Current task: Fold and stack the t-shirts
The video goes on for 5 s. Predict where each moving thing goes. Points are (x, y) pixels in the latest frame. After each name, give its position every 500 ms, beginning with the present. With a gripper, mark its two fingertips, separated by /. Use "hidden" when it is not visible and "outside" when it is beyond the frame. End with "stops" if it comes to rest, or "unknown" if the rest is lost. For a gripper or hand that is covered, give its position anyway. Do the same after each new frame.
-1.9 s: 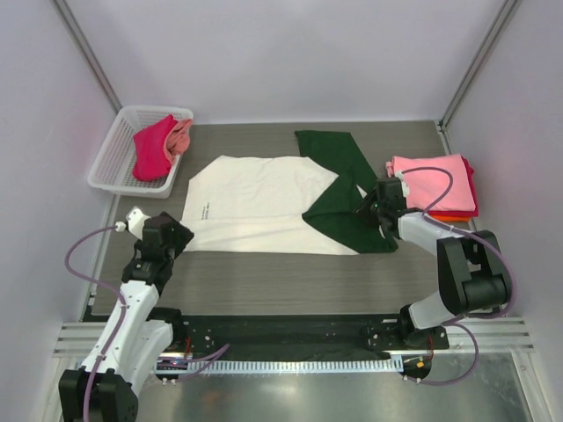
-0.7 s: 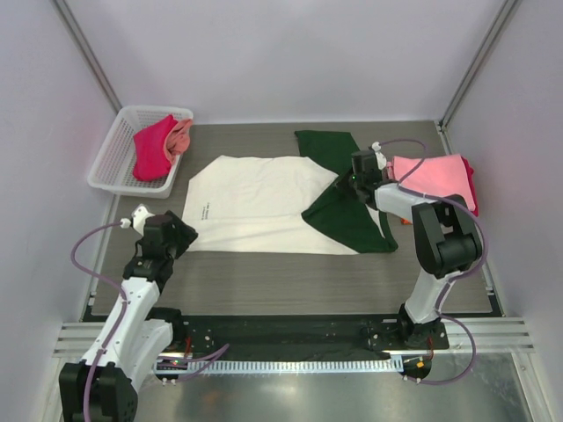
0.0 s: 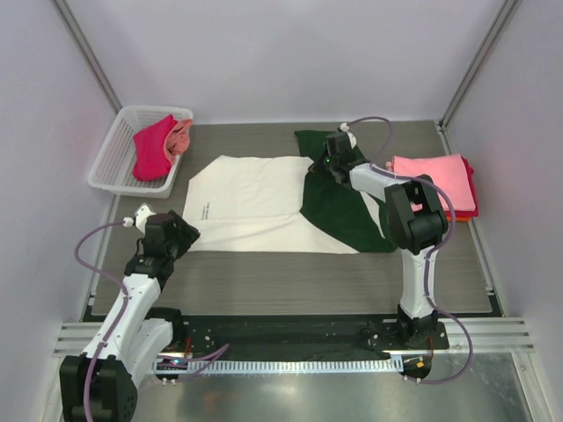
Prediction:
white and green t-shirt: (289, 201) (289, 201) (289, 201) (289, 201) (289, 201) (289, 201) (289, 201) (291, 204) (292, 216) stops
robot's left gripper: (179, 245)/(194, 229) (181, 246)/(196, 230) (180, 245)/(195, 229) (181, 248)/(194, 232) (181, 257)/(192, 239) (184, 258)/(190, 247) (185, 247)/(186, 244) (184, 248)/(184, 248) (181, 259)/(182, 256) (168, 250)/(186, 225) (185, 220)/(204, 202)
robot's right gripper: (310, 170)/(310, 170) (296, 172)/(304, 176) (328, 185)/(342, 192) (368, 236)/(380, 248) (382, 247)/(390, 258) (390, 249)/(390, 249) (386, 244)/(391, 252) (393, 248)/(393, 248) (397, 256)/(400, 261) (376, 217)/(394, 228) (287, 198)/(288, 199)

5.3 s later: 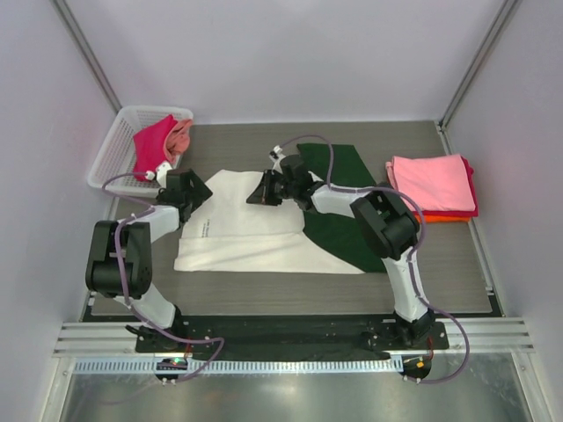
robot's left gripper: (187, 207)/(206, 191) (185, 200)/(203, 185) (192, 192)/(206, 181) (197, 196)/(213, 185) (215, 190)/(221, 187) (203, 178)/(220, 172) (213, 184)/(217, 183) (225, 192)/(227, 192) (234, 204)/(252, 204) (201, 195)/(224, 187) (205, 204)/(219, 196)
robot's right gripper: (247, 202)/(247, 202) (236, 217)/(236, 217) (237, 219)/(237, 219) (238, 220)/(238, 220) (240, 219)/(240, 219) (240, 219)/(240, 219) (241, 219)/(241, 219) (241, 219)/(241, 219) (247, 216)/(247, 216) stops

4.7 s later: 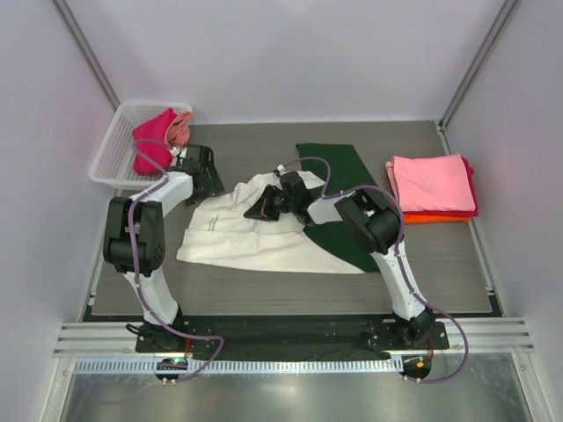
robot's left gripper: (196, 201)/(218, 192) (222, 203)/(231, 196) (236, 192)/(242, 187) (226, 200)/(240, 193) (227, 201)/(241, 195) (249, 206)/(254, 205) (219, 200)/(238, 194) (245, 211)/(256, 207) (260, 205)/(269, 202) (224, 208)/(240, 202) (240, 218)/(245, 216)

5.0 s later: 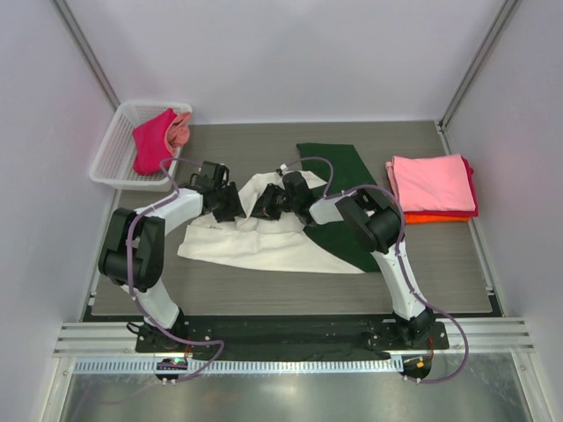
robot's left gripper: (237, 219)/(245, 216) (246, 212)/(246, 212) (229, 182)/(229, 182) (206, 181)/(206, 181) (190, 180)/(210, 170) (207, 177)/(224, 168) (216, 173)/(216, 173) (186, 176)/(186, 176) (192, 174)/(193, 173) stops
robot's right gripper: (247, 214)/(249, 215) (247, 214)/(249, 214) (247, 214)/(249, 215) (246, 211)/(251, 214) (261, 202)/(268, 206) (269, 172)/(277, 175) (317, 115)/(327, 120) (329, 140)/(345, 146) (332, 138)/(346, 143) (334, 143)/(334, 143) (351, 145)/(351, 145)

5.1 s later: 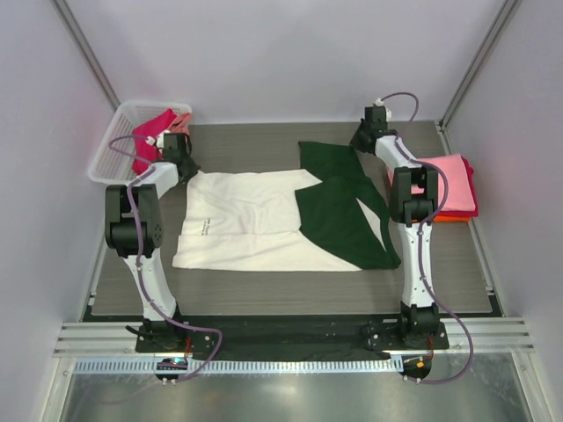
white and green t-shirt: (289, 217) (288, 216) (289, 215) (289, 217) (289, 218) (289, 220) (289, 223) (288, 229) (287, 234) stops
robot's left gripper: (193, 173)/(193, 173) (192, 173)/(192, 173) (191, 176)/(191, 176) (191, 173)/(191, 173) (190, 177)/(190, 177) (192, 179)/(192, 179) (192, 190)/(192, 190) (186, 195)/(186, 195) (180, 203)/(183, 201) (157, 219)/(173, 199) (187, 210)/(203, 190)
robot's right gripper: (351, 145)/(351, 145) (343, 135)/(343, 135) (349, 131)/(349, 131) (347, 130)/(347, 130) (355, 138)/(355, 138) (358, 145)/(358, 145) (362, 157)/(362, 157) (368, 183)/(368, 183) (380, 215)/(382, 216) (373, 209)/(382, 216) (344, 191)/(359, 196)

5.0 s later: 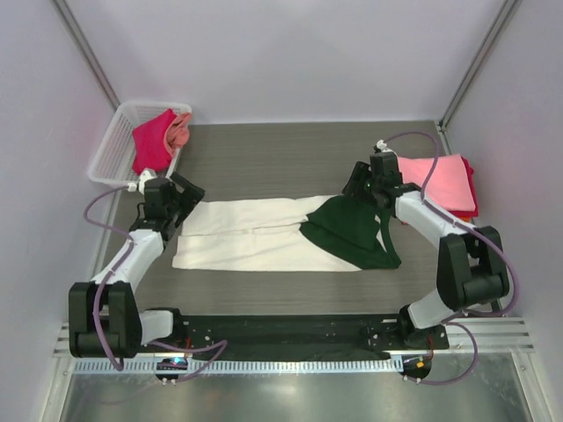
robot's left gripper: (187, 210)/(203, 190) (196, 211)/(215, 194) (197, 211)/(215, 195) (217, 213)/(237, 199) (287, 223)/(310, 219) (309, 235)/(330, 236) (331, 237)/(349, 244) (347, 242)/(353, 244) (350, 272)/(352, 273) (339, 269)/(355, 277) (310, 261)/(330, 263)
robot's right gripper: (344, 191)/(359, 196) (346, 196)/(350, 197) (334, 215)/(334, 215) (316, 246)/(333, 250) (350, 218)/(367, 224) (343, 246)/(354, 251) (352, 241)/(364, 247) (377, 221)/(389, 230) (384, 219)/(396, 229) (366, 232)/(375, 238) (358, 254)/(369, 262)

